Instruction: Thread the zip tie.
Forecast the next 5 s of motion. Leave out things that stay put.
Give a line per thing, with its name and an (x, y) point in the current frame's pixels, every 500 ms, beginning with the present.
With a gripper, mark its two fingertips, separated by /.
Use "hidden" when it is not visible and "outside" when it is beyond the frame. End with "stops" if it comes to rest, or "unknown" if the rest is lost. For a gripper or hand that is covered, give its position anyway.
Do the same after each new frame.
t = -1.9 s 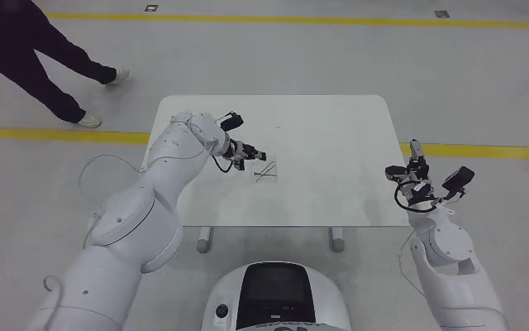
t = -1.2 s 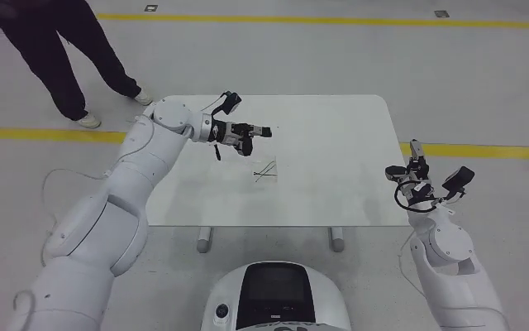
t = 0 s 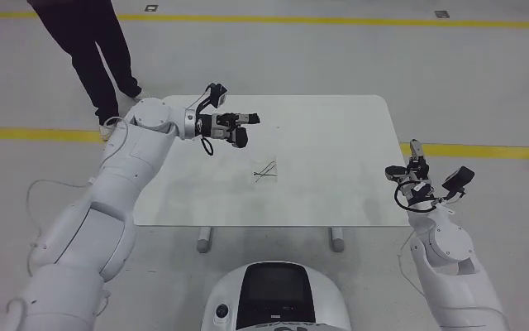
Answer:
robot's left gripper: (245, 140)/(257, 118) (251, 153)/(269, 133) (255, 156)/(275, 138) (261, 155)/(284, 141) (262, 156)/(285, 142) (262, 156)/(285, 142) (263, 162)/(289, 151) (259, 165)/(287, 154) (258, 164)/(287, 156) (256, 166)/(286, 159) (255, 170)/(286, 163)

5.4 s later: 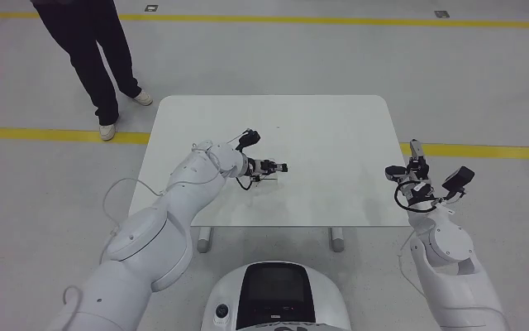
robot's left gripper: (256, 174)/(287, 167) (257, 180)/(288, 174) (254, 165)/(285, 162) (251, 162)/(283, 168) (248, 163)/(280, 175) (242, 159)/(275, 177) (251, 163)/(277, 184) (253, 168)/(271, 183) (252, 172)/(268, 186) (255, 173)/(270, 186) (260, 168)/(275, 183)

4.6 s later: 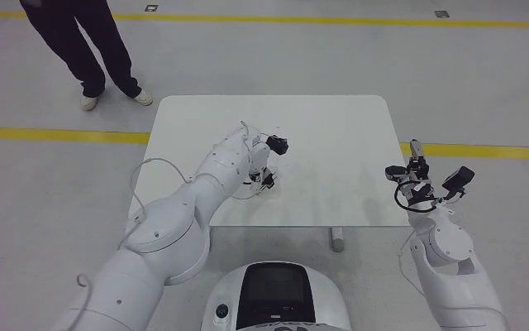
robot's left gripper: (256, 172)/(271, 186) (260, 169)/(275, 183) (257, 175)/(269, 187) (259, 177)/(269, 188) (259, 181)/(268, 190) (261, 185)/(269, 193) (260, 188)/(268, 195) (261, 190)/(265, 194) (258, 188)/(265, 194) (259, 190)/(264, 194) (261, 192)/(261, 192)

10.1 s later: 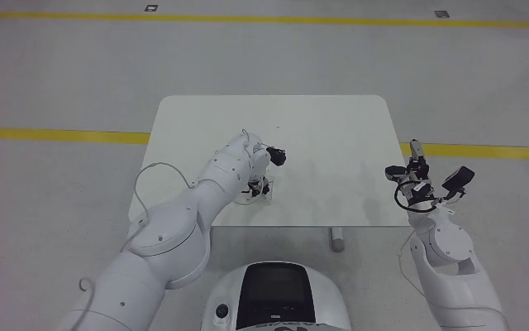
black zip tie: (260, 191) (262, 188) (261, 185) (260, 187) (264, 182) (267, 179) (275, 163) (275, 160) (274, 159) (266, 153) (258, 147)
robot's left gripper: (260, 191)/(260, 191) (262, 186)/(262, 187) (260, 183)/(260, 184) (257, 186)/(257, 186) (260, 185)/(260, 185) (265, 180)/(266, 181) (274, 165)/(274, 165) (274, 164)/(274, 164) (274, 164)/(274, 164) (264, 151)/(264, 151) (253, 149)/(253, 149)

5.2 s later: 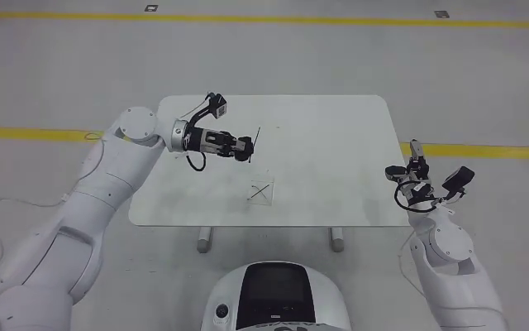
black zip tie: (255, 145) (258, 145) (262, 141) (264, 134) (263, 127) (264, 123) (269, 124) stops
robot's left gripper: (253, 150)/(253, 149) (255, 149)/(255, 149) (260, 148)/(260, 147) (263, 133)/(263, 133) (262, 126)/(262, 126) (263, 123)/(263, 123) (271, 125)/(270, 125) stops
robot's right gripper: (416, 138)/(392, 167) (410, 136)/(387, 165) (349, 138)/(343, 165) (326, 140)/(322, 161) (310, 146)/(310, 163) (293, 142)/(295, 158) (280, 135)/(284, 153) (275, 126)/(280, 139) (275, 126)/(279, 134) stops

